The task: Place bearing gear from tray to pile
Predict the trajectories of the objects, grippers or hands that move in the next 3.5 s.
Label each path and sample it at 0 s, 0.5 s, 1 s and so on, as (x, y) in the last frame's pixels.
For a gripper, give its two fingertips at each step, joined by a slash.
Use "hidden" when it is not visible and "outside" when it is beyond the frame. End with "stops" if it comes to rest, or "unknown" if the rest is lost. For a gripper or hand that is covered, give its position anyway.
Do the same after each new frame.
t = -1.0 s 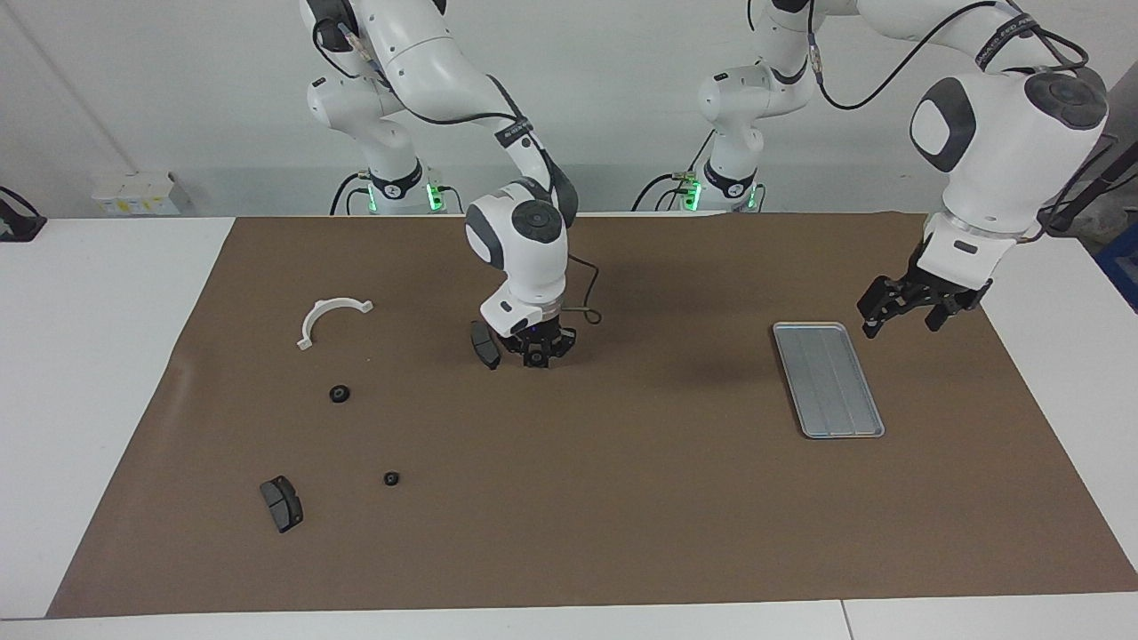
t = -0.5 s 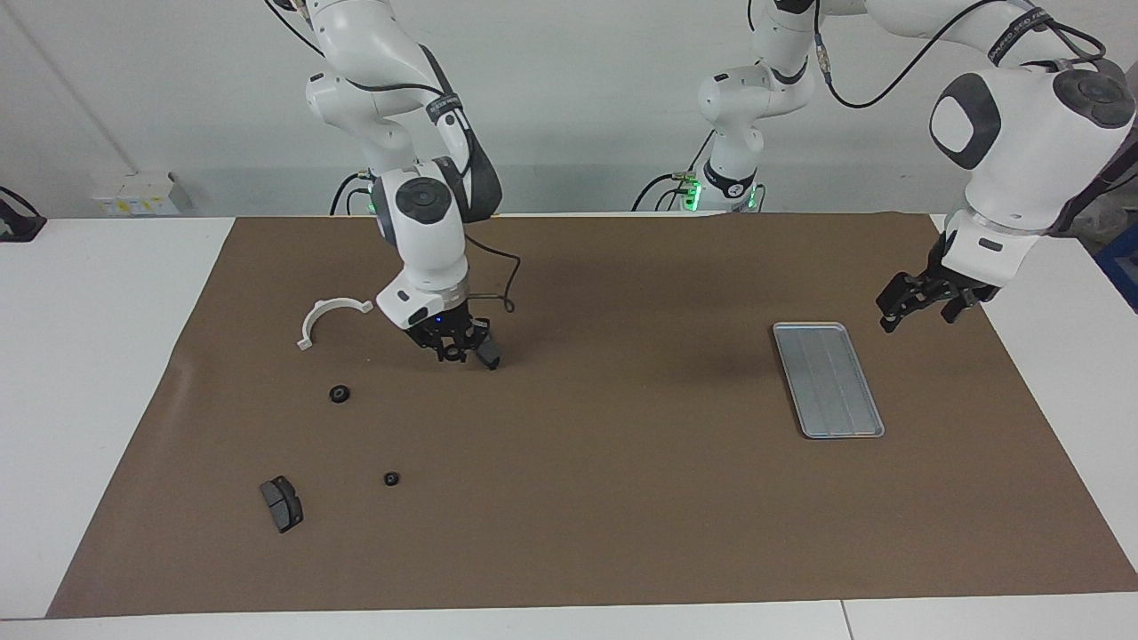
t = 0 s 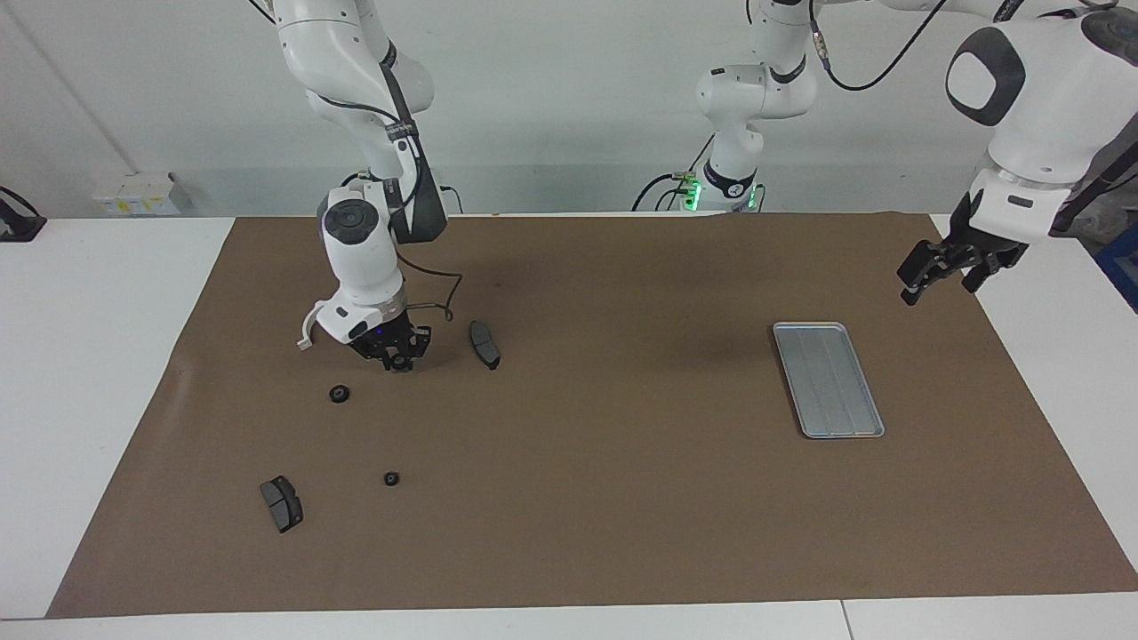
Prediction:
robot's left gripper: (913, 300)/(969, 287) (889, 268)/(943, 258) (875, 269)/(931, 261) (879, 270)/(934, 262) (863, 270)/(920, 264) (847, 268)/(905, 263) stops
robot's right gripper: (389, 367)/(408, 367) (361, 360)/(412, 359) (297, 308)/(355, 313) (264, 258)/(329, 265) (269, 251)/(333, 258) (275, 242)/(339, 247) stops

